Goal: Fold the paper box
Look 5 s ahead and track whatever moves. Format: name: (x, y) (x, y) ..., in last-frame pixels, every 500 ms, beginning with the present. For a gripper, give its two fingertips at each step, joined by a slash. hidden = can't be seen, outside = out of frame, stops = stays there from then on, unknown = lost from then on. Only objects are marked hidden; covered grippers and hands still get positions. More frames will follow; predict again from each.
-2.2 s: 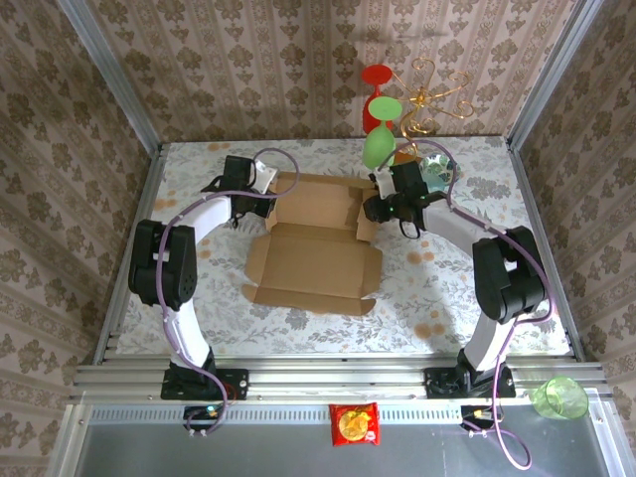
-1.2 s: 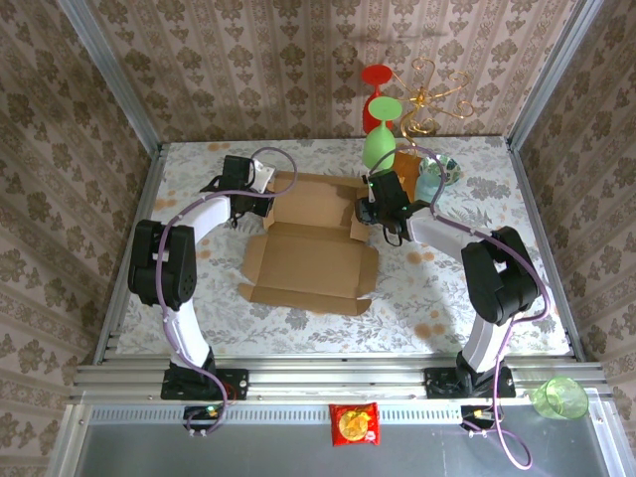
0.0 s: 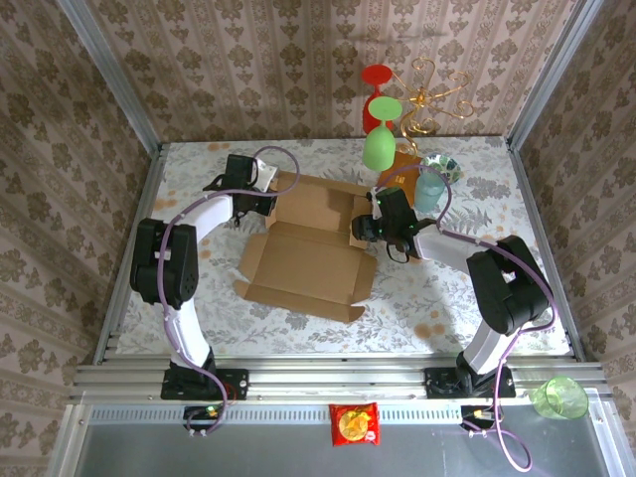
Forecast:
brown cardboard box: (311, 246) (311, 246) (314, 245) (315, 247) (316, 249) (317, 248) (319, 247) (323, 247) (327, 247) (331, 247) (335, 248)
robot's left gripper: (273, 200)/(274, 200) (273, 200)/(274, 200) (273, 201)/(273, 201) (275, 202)/(276, 202) (276, 203)/(277, 203) (275, 203)/(276, 204) (277, 204)/(278, 204) (279, 205)/(279, 205) (281, 206)/(282, 206) (282, 207)/(283, 207) (285, 210)/(286, 211)
robot's right gripper: (356, 226)/(371, 224) (360, 225)/(371, 225) (366, 222)/(372, 221) (357, 231)/(372, 229) (356, 234)/(374, 231) (355, 228)/(372, 225) (370, 227)/(378, 226) (377, 226)/(378, 226) (376, 225)/(384, 224) (384, 217)/(384, 217) (389, 220)/(390, 220)

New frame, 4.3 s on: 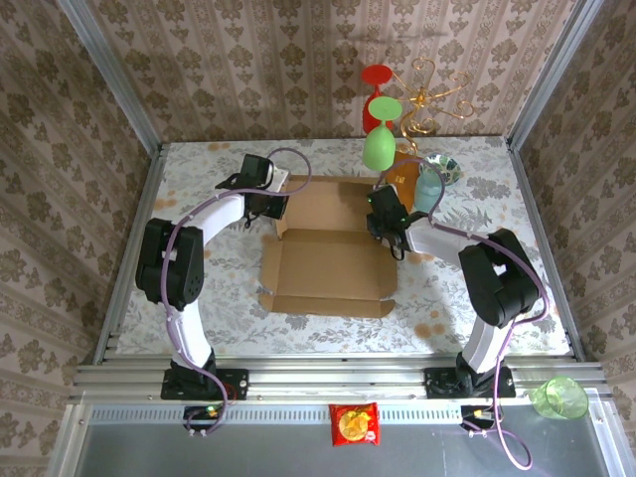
robot's left gripper: (282, 206)/(283, 206) (284, 208)/(285, 208) (288, 211)/(289, 211) (290, 210)/(290, 210) (290, 210)/(290, 211) (290, 210)/(291, 210) (291, 209)/(292, 210) (284, 208)/(289, 210) (288, 209)/(290, 210) (285, 211)/(300, 215) (281, 208)/(301, 210)
robot's right gripper: (379, 220)/(388, 219) (385, 221)/(386, 220) (390, 221)/(391, 221) (392, 215)/(400, 215) (390, 210)/(400, 210) (393, 211)/(395, 211) (394, 213)/(396, 213) (392, 214)/(393, 214) (391, 217)/(392, 217) (392, 221)/(393, 221) (393, 228)/(394, 228)

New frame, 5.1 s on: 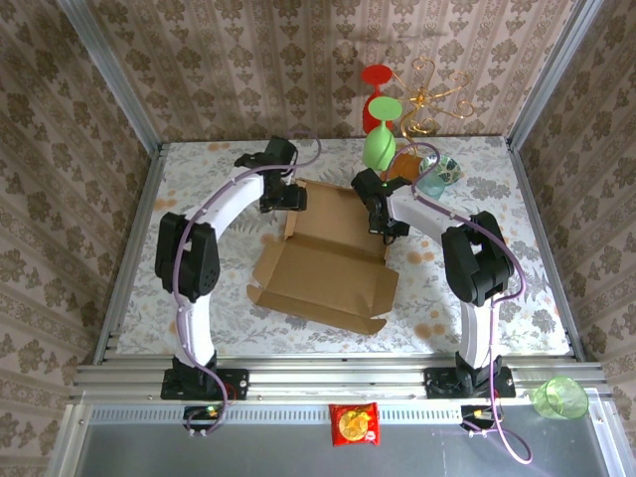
brown cardboard box: (330, 255) (327, 250) (323, 244) (321, 240) (320, 239) (316, 238) (300, 234) (302, 233) (307, 233) stops
robot's left gripper: (277, 205)/(299, 206) (246, 202)/(271, 194) (219, 247)/(249, 228) (241, 250)/(270, 234) (250, 242)/(270, 230) (261, 225)/(261, 225) (249, 202)/(249, 202) (264, 181)/(264, 181) (293, 181)/(293, 181) (302, 185)/(302, 185) (300, 170)/(305, 187)
robot's right gripper: (393, 230)/(394, 230) (395, 240)/(396, 241) (386, 260)/(387, 261) (380, 268)/(381, 269) (377, 270)/(378, 271) (364, 273)/(371, 281) (349, 238)/(365, 258) (346, 215)/(362, 224) (370, 196)/(387, 191) (354, 194)/(369, 183) (359, 194)/(359, 194)

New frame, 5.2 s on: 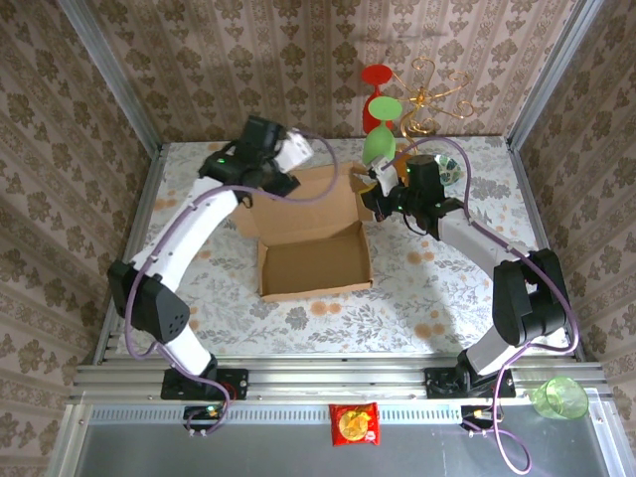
brown cardboard box: (307, 231) (307, 231) (307, 231) (307, 232) (307, 226) (295, 203) (289, 200) (297, 208) (305, 215) (308, 220) (310, 221)
robot's left gripper: (272, 155)/(289, 180) (191, 218)/(207, 211) (220, 210)/(239, 211) (233, 207)/(250, 210) (249, 199)/(250, 199) (236, 173)/(236, 173) (231, 182)/(231, 182) (239, 194)/(240, 194) (251, 204)/(251, 204) (256, 206)/(256, 206) (257, 207)/(257, 207)
robot's right gripper: (360, 193)/(360, 193) (361, 194)/(362, 194) (361, 195)/(361, 194) (360, 196)/(361, 196) (358, 192)/(359, 191) (342, 168)/(342, 168) (332, 168)/(332, 168) (339, 180)/(339, 180) (342, 193)/(353, 194) (352, 201)/(366, 205) (357, 175)/(365, 189)

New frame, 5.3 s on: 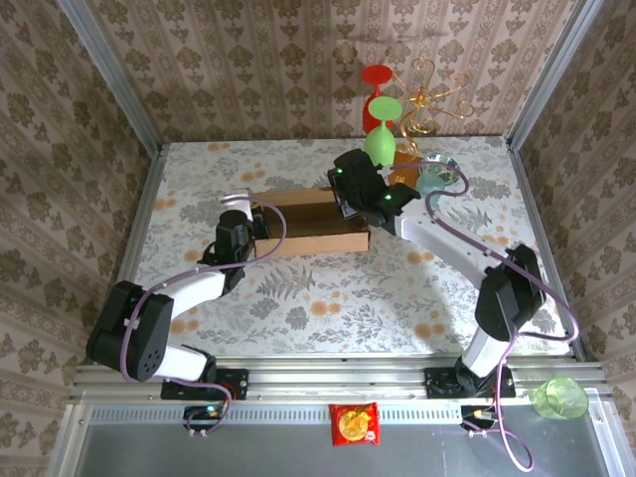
brown cardboard box: (310, 222) (311, 221) (313, 224) (315, 227) (317, 229) (319, 231) stops
robot's left gripper: (257, 207)/(257, 207) (257, 206)/(257, 206) (244, 220)/(260, 217) (223, 253)/(237, 244) (236, 248)/(248, 232) (260, 247)/(270, 236) (273, 242)/(277, 238) (275, 240)/(276, 239) (273, 240)/(274, 240) (271, 240)/(271, 240) (256, 245)/(268, 238)
robot's right gripper: (335, 176)/(339, 192) (326, 184)/(327, 189) (333, 202)/(333, 202) (339, 217)/(339, 217) (346, 240)/(346, 240) (348, 246)/(348, 247) (358, 244)/(366, 258) (380, 217)/(400, 230) (369, 218)/(387, 230) (359, 214)/(371, 227) (355, 215)/(361, 228)

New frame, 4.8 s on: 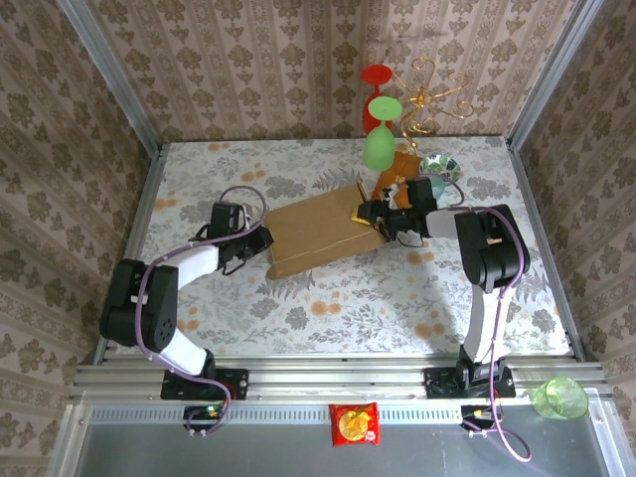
brown cardboard box: (322, 229) (325, 229) (328, 241) (329, 242) (320, 244) (302, 241) (295, 235) stops
robot's left gripper: (269, 240)/(271, 239) (237, 237)/(247, 220) (261, 258)/(263, 229) (283, 260)/(281, 235) (280, 263)/(278, 246) (262, 266)/(259, 249) (256, 261)/(255, 245) stops
robot's right gripper: (353, 217)/(361, 229) (360, 217)/(364, 232) (364, 228)/(368, 245) (364, 228)/(368, 245) (372, 215)/(381, 242) (382, 203)/(398, 205) (359, 210)/(373, 202) (360, 210)/(364, 207) (356, 210)/(356, 210) (353, 213)/(353, 213) (351, 216)/(351, 216)

